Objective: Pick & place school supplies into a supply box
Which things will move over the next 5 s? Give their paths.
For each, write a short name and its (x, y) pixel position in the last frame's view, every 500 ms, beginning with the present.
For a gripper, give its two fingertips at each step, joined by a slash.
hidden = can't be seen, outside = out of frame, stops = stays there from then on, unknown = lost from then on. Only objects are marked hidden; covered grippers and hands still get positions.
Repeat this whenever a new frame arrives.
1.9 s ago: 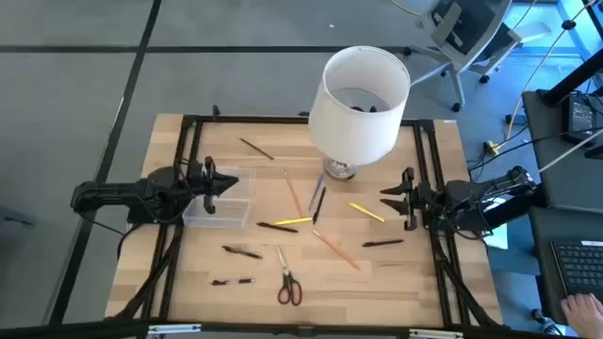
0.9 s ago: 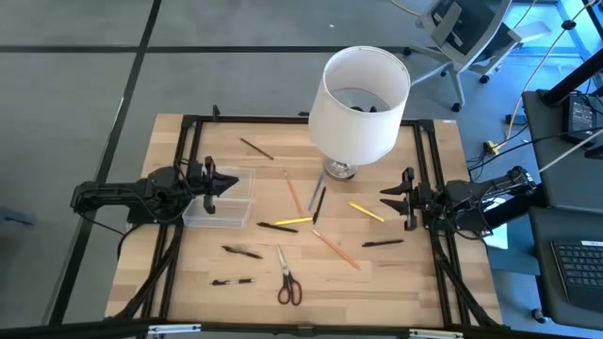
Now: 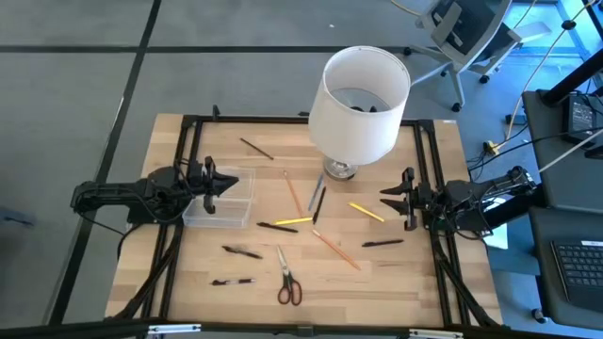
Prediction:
robot's left gripper: (239, 180)/(239, 180) (239, 180)/(239, 180) (239, 180)/(239, 180) (236, 176)/(236, 176) (236, 181)/(236, 181) (276, 226)/(276, 226) (284, 251)/(284, 251) (284, 251)/(284, 254) (284, 247)/(285, 258) (270, 250)/(269, 261) (253, 250)/(253, 259)

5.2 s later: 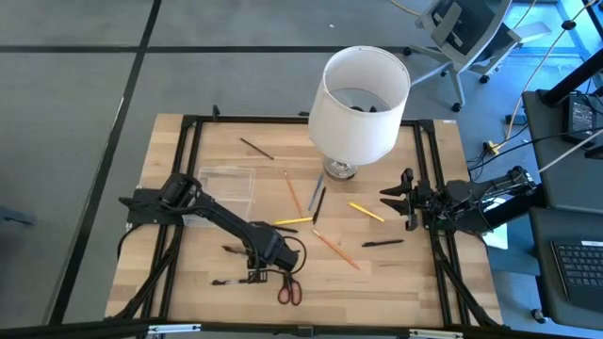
black pen: (242, 252) (242, 255) (240, 258) (240, 245) (240, 232) (235, 193) (215, 199) (217, 207) (219, 209) stops
robot's left gripper: (254, 251)/(254, 259) (253, 257)/(253, 261) (254, 259)/(254, 260) (264, 263)/(264, 265) (253, 225)/(253, 227) (248, 190)/(248, 191) (227, 198)/(227, 199) (230, 207)/(230, 209) (231, 208)/(231, 211) (226, 207)/(226, 211) (226, 198)/(227, 202)

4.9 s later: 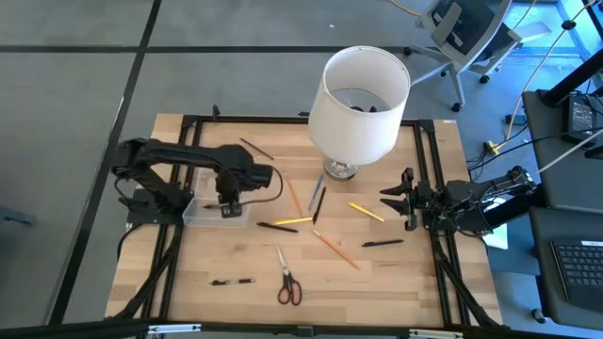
black and white pen: (233, 282) (233, 282) (233, 282) (233, 282) (233, 282) hidden hidden hidden (230, 296) (245, 292) hidden
robot's left gripper: (224, 196)/(224, 201) (240, 231)/(241, 235) (250, 267)/(251, 271) (248, 273)/(249, 277) (250, 272)/(254, 282) (243, 275)/(245, 285) (243, 275)/(244, 283) (243, 278)/(244, 279) (242, 286)/(242, 287) (260, 285)/(260, 286) (269, 226)/(269, 227)

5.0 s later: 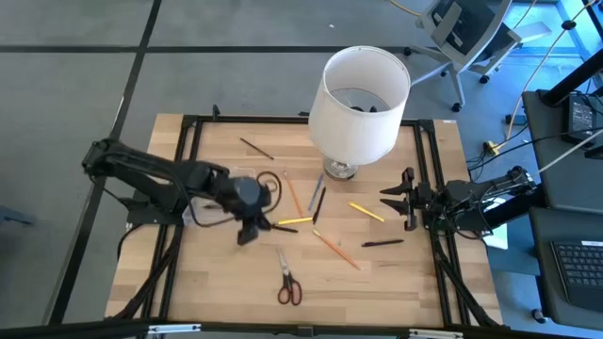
black and white pen: hidden (226, 193) (221, 197) (224, 205) (221, 216) (225, 225) stops
robot's left gripper: (269, 226)/(269, 227) (238, 191)/(238, 192) (235, 196)/(235, 197) (235, 206)/(235, 207) (230, 217)/(231, 218) (236, 225)/(236, 226) (238, 226)/(238, 228) (236, 226)/(238, 232) (235, 228)/(238, 233) (237, 221)/(240, 227) (267, 211)/(269, 217)

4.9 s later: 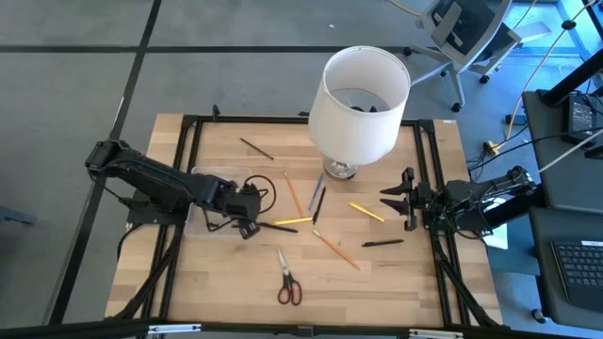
black pen: (277, 227) (277, 227) (277, 227) (277, 227) (277, 227) (277, 227) (273, 223) (267, 215) (261, 208) hidden (222, 210)
robot's left gripper: (253, 211)/(256, 217) (289, 222)/(290, 228) (295, 225)/(295, 233) (279, 224)/(280, 230) (270, 221)/(270, 227) (267, 224)/(267, 230) (266, 229)/(266, 230) (272, 229)/(272, 229) (248, 213)/(249, 213) (213, 223)/(213, 224) (208, 223)/(209, 225)

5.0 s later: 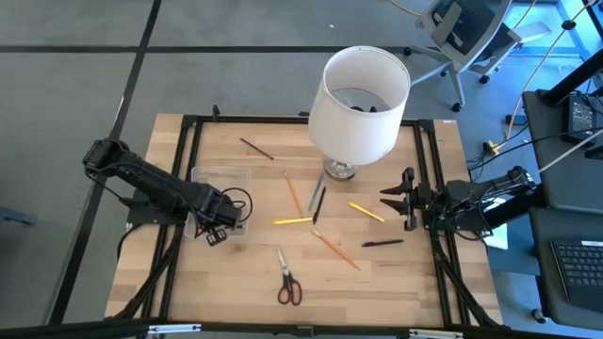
robot's left gripper: (208, 223)/(209, 225) (209, 224)/(210, 226) (208, 223)/(210, 228) (224, 220)/(226, 226) (289, 217)/(289, 225) (299, 215)/(300, 222) (298, 214)/(300, 227) (287, 207)/(290, 217) (286, 215)/(287, 224) (282, 222)/(283, 226) (281, 227)/(281, 229)

